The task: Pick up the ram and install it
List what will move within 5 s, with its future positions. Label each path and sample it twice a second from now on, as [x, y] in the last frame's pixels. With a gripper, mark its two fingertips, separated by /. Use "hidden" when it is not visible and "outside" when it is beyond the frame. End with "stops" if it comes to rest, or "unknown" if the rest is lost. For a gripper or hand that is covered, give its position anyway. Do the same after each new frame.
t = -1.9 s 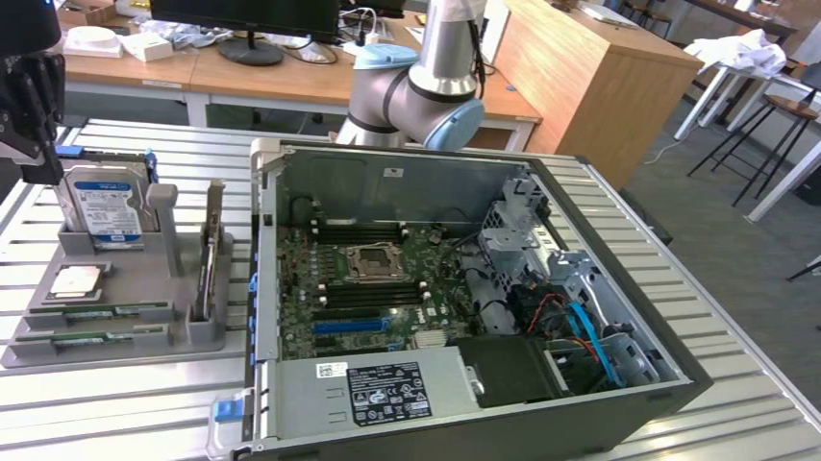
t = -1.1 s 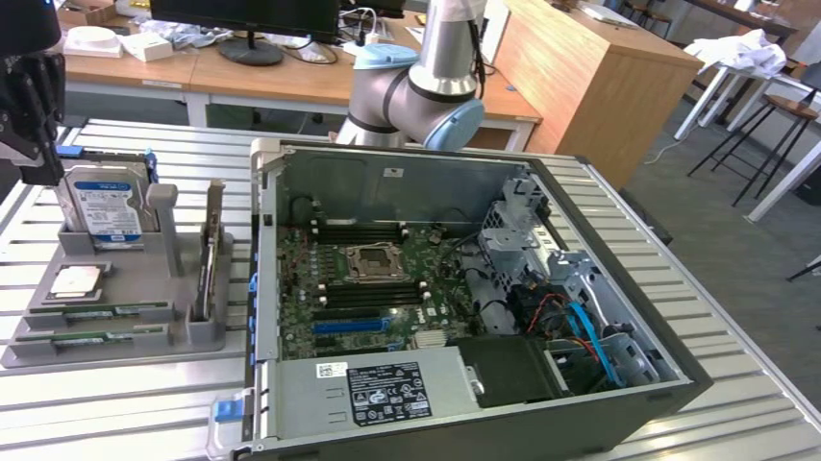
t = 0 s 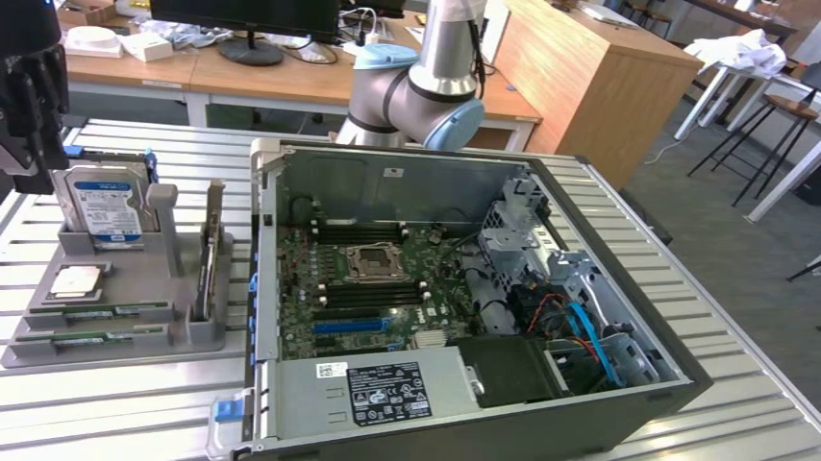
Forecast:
gripper: [53, 168]/[39, 191] [53, 170]/[39, 192] [55, 174]/[41, 196] [57, 178]/[43, 201] [58, 183]/[45, 205] [60, 188]/[47, 210] [62, 193]/[49, 216] [64, 198]/[52, 220] [66, 203]/[53, 225] [68, 207]/[55, 229] [69, 211]/[57, 233]

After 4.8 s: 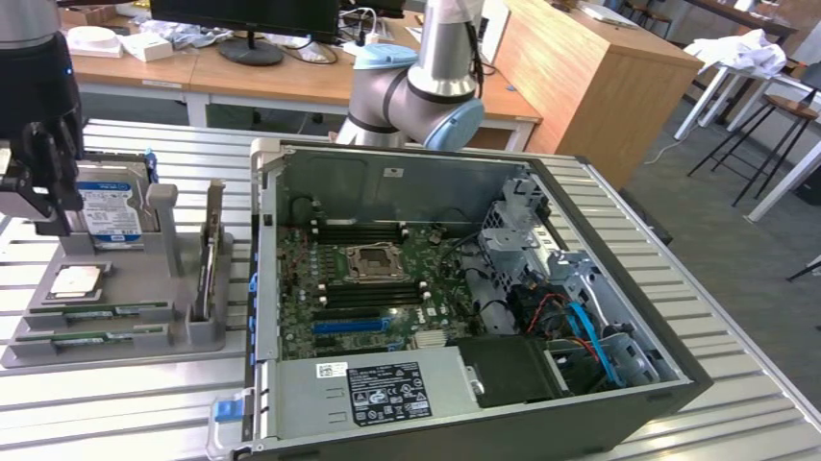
gripper: [68, 209]/[56, 232] [70, 213]/[58, 235] [72, 217]/[60, 240] [73, 221]/[62, 244] [73, 222]/[62, 244] [72, 224]/[61, 247] [70, 227]/[59, 251] [70, 229]/[57, 253] [70, 229]/[58, 253] [71, 233]/[59, 256] [73, 237]/[61, 261]

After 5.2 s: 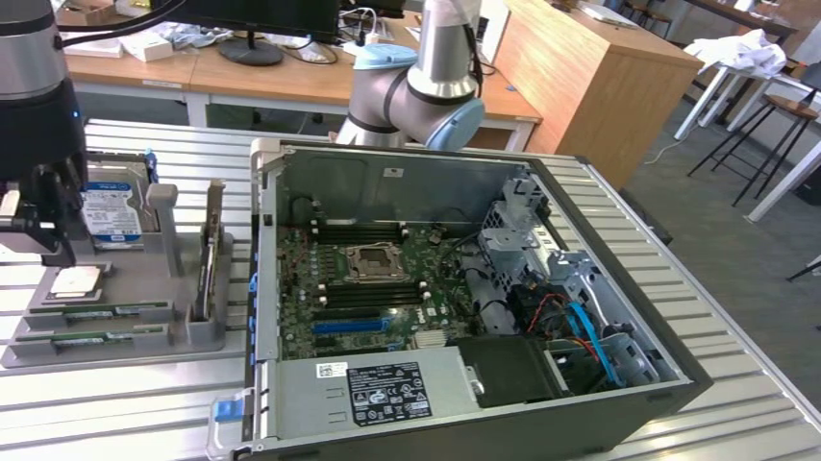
gripper: [73, 239]/[62, 262] [75, 243]/[64, 266] [77, 247]/[65, 270] [78, 251]/[67, 274] [80, 254]/[69, 278] [81, 257]/[70, 280] [80, 258]/[70, 281] [78, 262]/[67, 286] [75, 268]/[64, 293] [75, 274]/[64, 300] [77, 278]/[66, 303]

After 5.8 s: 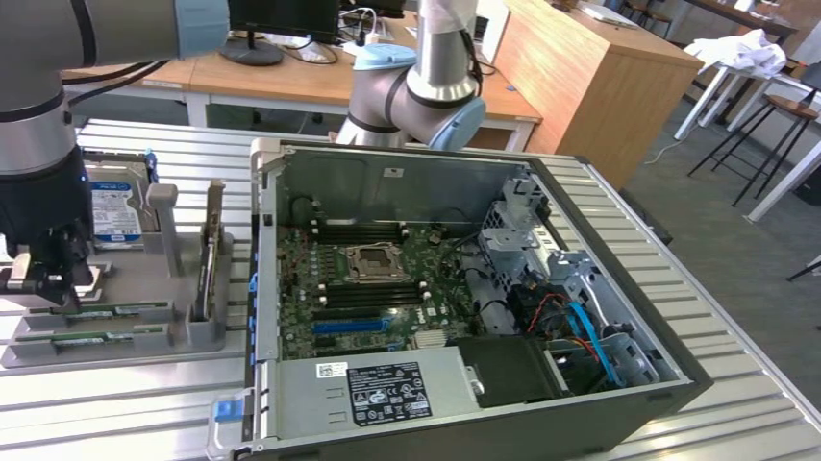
gripper: [79, 284]/[69, 309] [81, 288]/[71, 313] [83, 291]/[72, 317] [84, 294]/[74, 319] [85, 297]/[75, 322] [86, 300]/[76, 325] [87, 301]/[77, 326] [86, 302]/[76, 328] [86, 303]/[76, 328] [88, 306]/[78, 331] [89, 309]/[79, 334]

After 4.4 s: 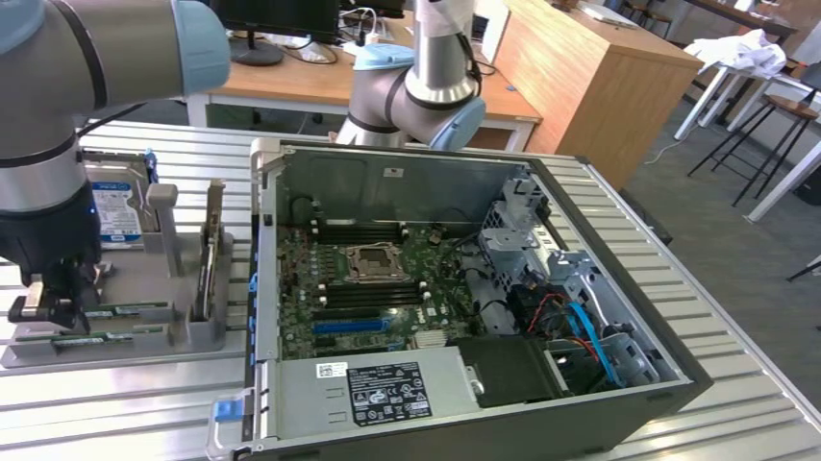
gripper: [87, 305]/[77, 330] [89, 309]/[79, 334] [90, 312]/[81, 337] [91, 314]/[82, 339] [92, 316]/[83, 341] [92, 317]/[83, 342] [94, 317]/[85, 342] [99, 317]/[90, 341] [104, 317]/[95, 341] stops

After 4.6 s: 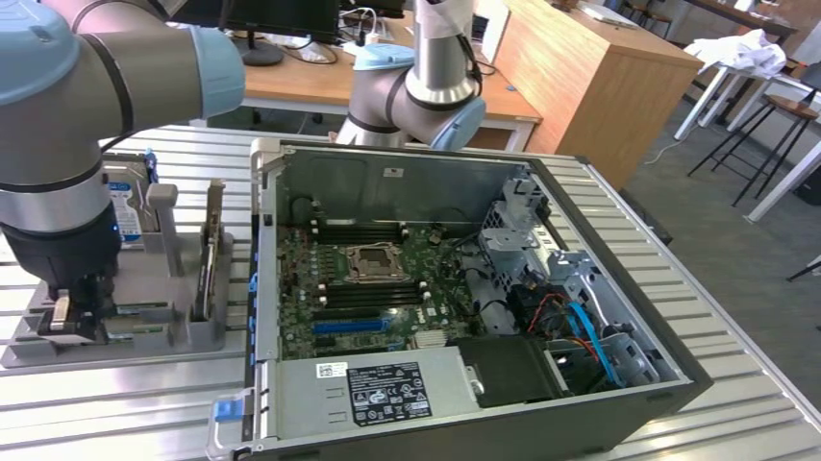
gripper: [104, 317]/[96, 341] [107, 317]/[100, 341] [111, 317]/[103, 341] [113, 317]/[105, 341] [113, 317]/[106, 342] [114, 319]/[106, 343] [114, 319]/[107, 343] [112, 325]/[108, 338] stops

